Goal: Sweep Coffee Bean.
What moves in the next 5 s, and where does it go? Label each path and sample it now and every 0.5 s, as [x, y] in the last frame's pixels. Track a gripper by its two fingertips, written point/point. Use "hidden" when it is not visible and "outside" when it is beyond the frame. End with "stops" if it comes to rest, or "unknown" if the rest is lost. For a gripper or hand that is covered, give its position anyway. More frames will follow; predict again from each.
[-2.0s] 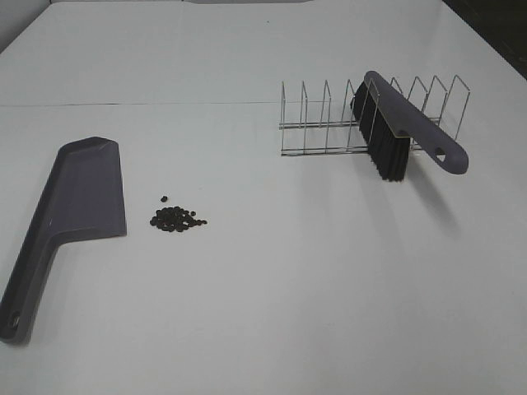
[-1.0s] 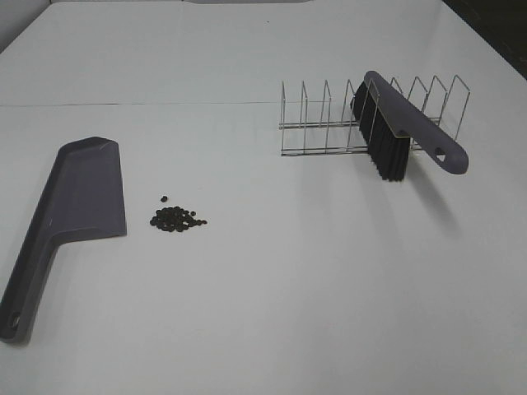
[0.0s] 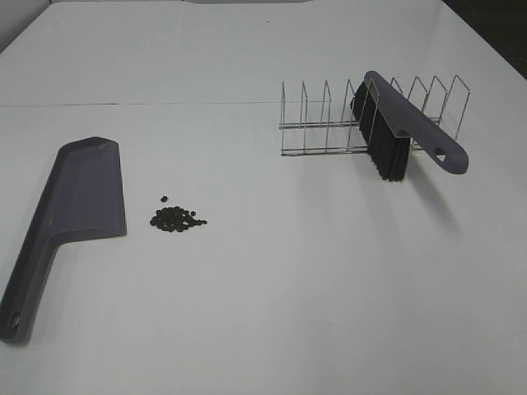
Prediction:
left gripper: outside outside outside outside outside outside [49, 257]/[0, 265] [62, 254]/[2, 263] [82, 259]/[10, 268] [68, 261]/[18, 265] [57, 262]/[20, 261]

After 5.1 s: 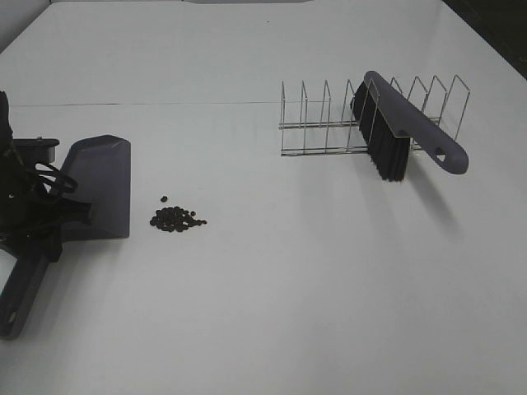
dark gray dustpan: [72, 217] [75, 222] [79, 226] [79, 226] [77, 218] [70, 197] [68, 188] [69, 189] stops
left gripper: [55, 262]/[21, 260] [49, 267]/[16, 260] [53, 272]/[18, 263] [53, 272]/[18, 263] [48, 264]/[14, 255] [37, 243]/[5, 232] [32, 233]/[0, 222] [32, 233]/[1, 222] stops
right gripper: outside outside outside outside outside [405, 58]/[466, 54] [393, 80]/[448, 76] [377, 111]/[424, 106] [372, 119]/[416, 113] [376, 124]/[411, 118] [382, 127]/[407, 121]

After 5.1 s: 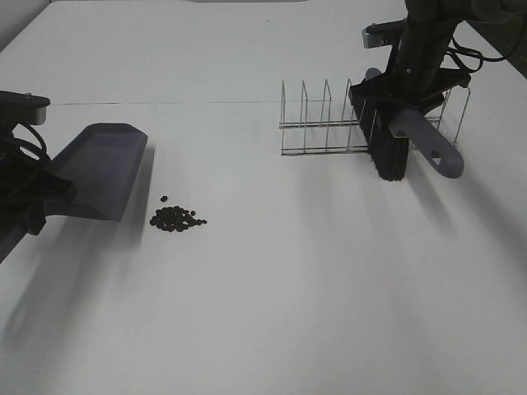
dark gray dustpan: [70, 193] [70, 193] [69, 193] [69, 193] [70, 193] [71, 201] [73, 219] [75, 227] [75, 230] [78, 237] [82, 244]
gray hand brush with black bristles: [399, 128] [411, 113] [433, 81] [449, 58] [458, 93] [460, 151] [450, 183] [411, 176] [363, 176] [336, 186] [312, 200]
left gripper: [36, 235]/[3, 224] [36, 234]/[3, 224] [34, 234]/[2, 223] [34, 233]/[2, 223] [32, 232]/[1, 221] [29, 241]/[1, 228] [26, 260]/[0, 245] [29, 271]/[1, 255] [27, 277]/[0, 260] [28, 286]/[1, 269] [30, 296]/[4, 279]
right gripper: [383, 128]/[407, 122] [392, 115]/[418, 108] [411, 85]/[439, 78] [424, 63]/[456, 56] [435, 98]/[470, 91] [439, 155]/[475, 148] [427, 186]/[463, 179] [378, 175]/[414, 167] [330, 178]/[363, 168] [307, 189]/[337, 179] [285, 200]/[314, 190]

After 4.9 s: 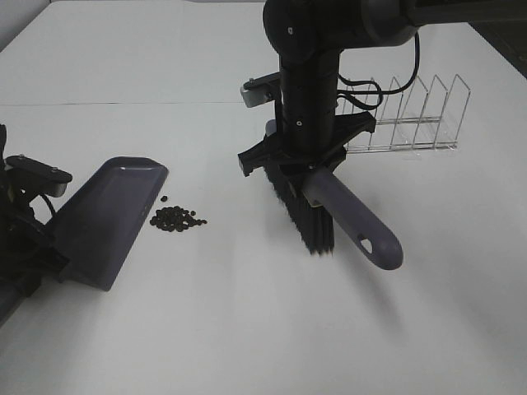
dark gray dustpan: [81, 244] [86, 245] [86, 245] [84, 249] [84, 249] [84, 249] [84, 250] [84, 250] [84, 251] [86, 253] [87, 255]
gray hand brush with black bristles: [323, 194] [285, 211] [298, 160] [332, 200] [278, 234] [221, 239] [182, 239] [146, 228] [130, 205] [135, 182] [153, 123]
pile of coffee beans: [175, 218] [175, 218] [175, 218] [175, 218] [175, 218] [175, 218] hidden hidden [90, 236] [102, 243] [107, 244]
left gripper: [29, 295]/[2, 278] [35, 299]/[7, 281] [35, 300]/[7, 282] [32, 304]/[5, 286] [32, 305]/[5, 287] [32, 306]/[5, 288] [31, 307]/[5, 289] [32, 308]/[5, 290] [33, 309]/[5, 291] [36, 310]/[7, 294] [40, 311]/[8, 295]
right gripper: [295, 196]/[324, 186] [262, 207]/[289, 198] [276, 165]/[306, 153] [309, 205]/[333, 189] [257, 244]/[279, 224] [198, 244]/[225, 228] [155, 246]/[187, 232] [118, 235]/[153, 220] [107, 216]/[142, 198] [115, 197]/[149, 181] [133, 140]/[168, 123]

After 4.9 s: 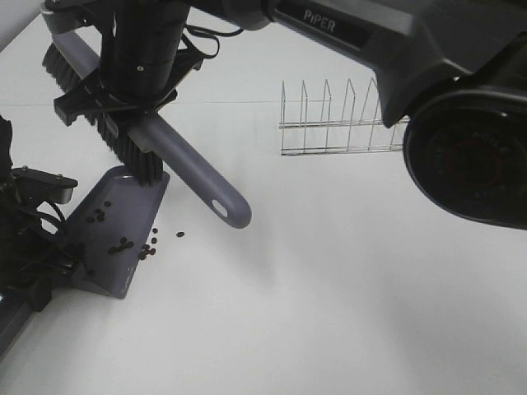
gray hand brush with black bristles: [136, 127] [196, 120] [209, 184] [165, 176] [121, 169] [149, 150] [197, 182] [189, 181] [161, 162] [134, 144] [233, 139]
pile of coffee beans: [107, 244] [107, 244] [107, 244] [100, 247] [93, 251] [91, 251] [89, 250] [87, 249] [85, 247] stops
right gripper: [118, 146]/[154, 128] [173, 129]/[204, 112] [189, 186]/[216, 170] [144, 185]/[175, 168] [99, 183]/[134, 166] [127, 167]/[162, 149] [172, 186]/[204, 170] [164, 180]/[198, 165] [138, 162]/[175, 148] [112, 143]/[151, 130] [205, 137]/[242, 125]

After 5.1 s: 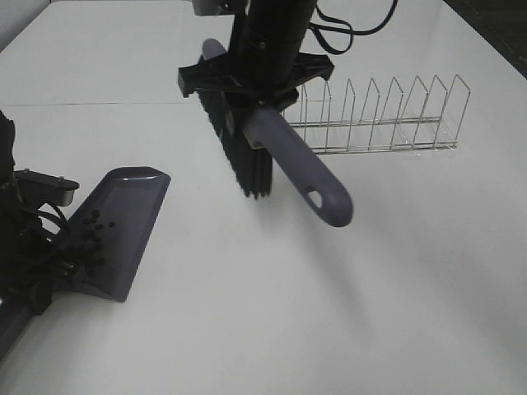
dark gray dustpan: [87, 258] [92, 251] [106, 239] [113, 231] [112, 233] [111, 235] [111, 235] [111, 235] [111, 235] [110, 238] [113, 232]
gray hand brush with black bristles: [262, 137] [337, 149] [439, 186] [449, 203] [427, 180] [412, 156] [410, 145] [406, 146] stops
pile of coffee beans: [84, 247] [94, 234] [109, 219] [113, 213] [113, 215] [113, 216] [113, 216] [113, 216] [113, 216] [111, 218] [113, 213]
left gripper: [39, 314]/[8, 298] [64, 305]/[29, 297] [88, 286]/[51, 283] [96, 278]/[61, 275] [95, 279]/[59, 277] [94, 281]/[58, 278] [94, 281]/[58, 278] [94, 281]/[58, 279] [94, 281]/[58, 279] [93, 284]/[56, 282] [96, 278]/[61, 275]
right gripper: [231, 136]/[268, 123] [301, 152]/[341, 138] [409, 188]/[448, 176] [426, 205]/[460, 195] [403, 178]/[434, 170] [391, 156]/[420, 149] [391, 144]/[421, 137] [387, 147]/[416, 140] [383, 143]/[412, 136] [365, 113]/[418, 113] [371, 39]/[435, 45]

